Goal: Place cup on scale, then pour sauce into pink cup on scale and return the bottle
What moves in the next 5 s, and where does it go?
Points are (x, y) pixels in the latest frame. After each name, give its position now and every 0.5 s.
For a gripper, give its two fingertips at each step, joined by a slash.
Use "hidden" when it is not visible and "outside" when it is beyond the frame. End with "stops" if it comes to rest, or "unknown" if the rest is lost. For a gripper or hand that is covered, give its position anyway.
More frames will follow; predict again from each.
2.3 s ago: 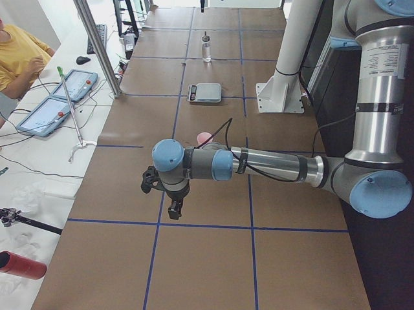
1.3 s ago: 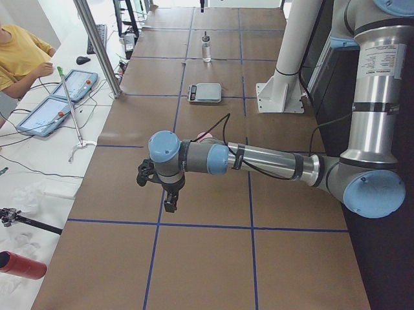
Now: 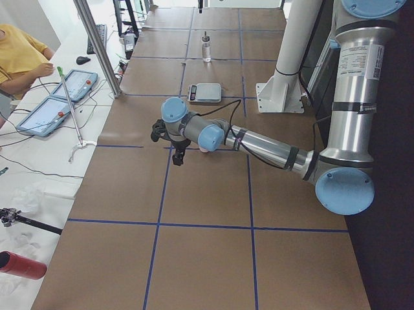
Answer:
pink cup: (205, 142) (205, 142) (204, 140) (202, 133) (200, 126) (201, 112) (203, 97) (206, 82) stops
robot's left gripper: (182, 163)/(189, 145) (195, 155)/(198, 138) (201, 150)/(203, 136) (202, 150)/(204, 140) (201, 136)/(202, 136) (202, 100)/(202, 100) (206, 87)/(206, 86) (208, 86)/(208, 85) (207, 87)/(207, 86) (200, 81)/(199, 74) (197, 84)/(196, 77)

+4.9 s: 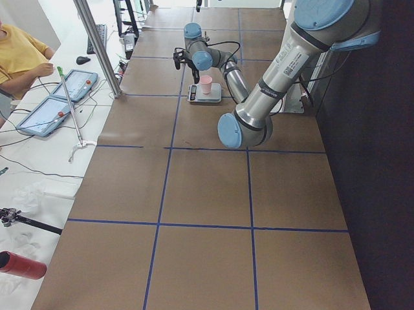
robot's left gripper: (197, 84)/(196, 77) (197, 87)/(196, 80) (196, 88)/(195, 81) (191, 98)/(190, 90) (188, 106)/(188, 93) (188, 106)/(188, 93) (189, 104)/(189, 91) (190, 103)/(190, 90) stops
robot's right gripper: (200, 13)/(200, 11) (208, 22)/(207, 20) (218, 34)/(216, 29) (218, 43)/(217, 36) (216, 48)/(216, 41) (213, 48)/(214, 41) (212, 50)/(213, 42) (212, 52)/(212, 44) (212, 54)/(212, 46) (211, 55)/(210, 48) (209, 53)/(208, 46)

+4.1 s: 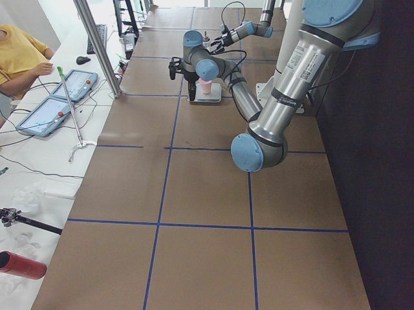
robot's left gripper: (192, 101)/(192, 87) (192, 101)/(192, 87) (192, 101)/(192, 88) (192, 102)/(191, 88) (192, 101)/(191, 88) (192, 101)/(191, 88) (193, 99)/(192, 86) (194, 102)/(194, 89) (192, 107)/(193, 94) stops
robot's right gripper: (212, 54)/(211, 46) (211, 55)/(210, 48) (208, 53)/(207, 46) (205, 53)/(204, 45) (204, 54)/(203, 47) (202, 53)/(202, 48) (197, 54)/(196, 47) (193, 59)/(192, 51) (194, 63)/(193, 53) stops

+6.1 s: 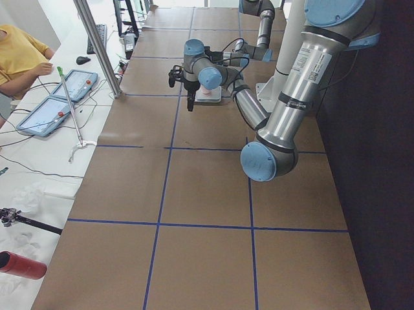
robot's right gripper: (196, 59)/(195, 52) (196, 58)/(195, 51) (197, 59)/(196, 51) (198, 64)/(198, 54) (199, 68)/(198, 58) (200, 68)/(199, 59) (200, 61)/(200, 54) (201, 52)/(201, 46) (203, 53)/(203, 47) (206, 54)/(206, 49) (207, 55)/(207, 49)

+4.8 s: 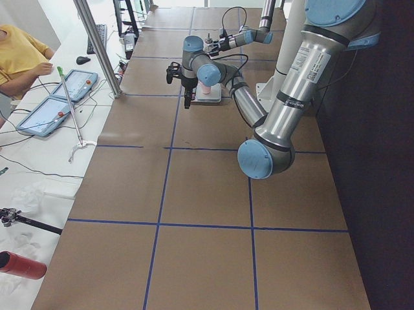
robot's left gripper: (187, 108)/(189, 95) (187, 108)/(189, 95) (187, 108)/(189, 95) (187, 108)/(189, 95) (187, 109)/(189, 96) (187, 110)/(189, 97) (185, 111)/(188, 98) (175, 110)/(180, 98) (167, 121)/(174, 108) (159, 150)/(170, 134) (146, 194)/(160, 176)
robot's right gripper: (206, 55)/(207, 49) (207, 55)/(207, 50) (209, 56)/(210, 48) (213, 55)/(213, 47) (218, 54)/(217, 46) (224, 53)/(222, 46) (225, 46)/(223, 38) (225, 46)/(224, 38) (221, 42)/(220, 34) (214, 33)/(212, 25) (202, 19)/(199, 12)

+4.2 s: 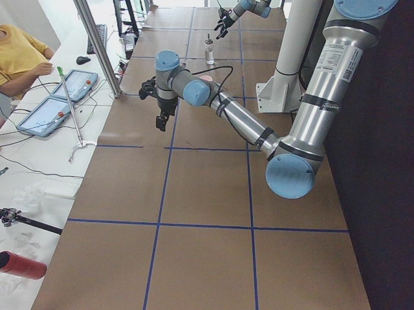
robot's left gripper: (163, 131)/(172, 117) (151, 173)/(164, 156) (145, 203)/(159, 185) (151, 211)/(161, 191) (151, 208)/(158, 186) (151, 220)/(158, 197) (157, 220)/(163, 196) (154, 219)/(161, 196) (158, 222)/(167, 199) (158, 220)/(167, 198) (156, 218)/(166, 196)
robot's right gripper: (219, 39)/(217, 31) (209, 27)/(207, 19) (196, 13)/(193, 6) (199, 6)/(197, 1) (203, 8)/(202, 3) (203, 9)/(202, 5) (202, 8)/(200, 4) (200, 6)/(198, 1) (203, 7)/(200, 2) stops

